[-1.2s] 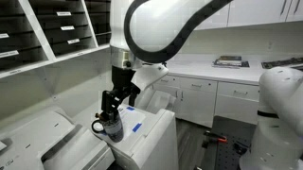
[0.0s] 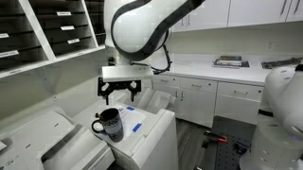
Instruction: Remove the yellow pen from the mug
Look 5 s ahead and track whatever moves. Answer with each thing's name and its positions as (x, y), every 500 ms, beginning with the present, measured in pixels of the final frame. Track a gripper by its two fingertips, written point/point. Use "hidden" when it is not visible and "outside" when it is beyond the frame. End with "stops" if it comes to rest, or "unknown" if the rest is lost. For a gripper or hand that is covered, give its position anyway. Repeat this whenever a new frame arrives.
yellow pen: (107, 126) (107, 126) (107, 126) (107, 126) (107, 126) (107, 126) (107, 126) (107, 126) (107, 126) (105, 123) (102, 115)
gripper: (131, 100)/(108, 103) (124, 104)/(103, 102) (121, 109)/(106, 104) (114, 113)/(107, 106) (112, 114)/(108, 108) (113, 116)/(109, 111) (112, 116)/(108, 112) (110, 120)/(106, 115) (106, 123)/(104, 119) (105, 120)/(104, 117) (101, 112)/(100, 109)

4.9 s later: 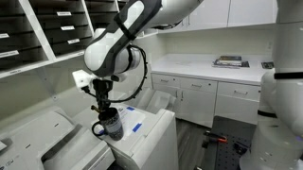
yellow pen: (103, 118) (98, 106) (97, 93) (106, 86) (126, 94) (140, 104) (150, 105) (140, 109) (138, 107) (140, 107) (142, 110)
gripper: (102, 114)/(101, 112) (97, 104)/(96, 101) (92, 91)/(91, 88) (104, 80)/(103, 78) (122, 91)/(122, 89) (135, 103)/(136, 102) (145, 102)/(146, 101) (135, 106)/(136, 104) (132, 103)/(133, 102) (133, 104)/(134, 102) (137, 106)/(138, 104)

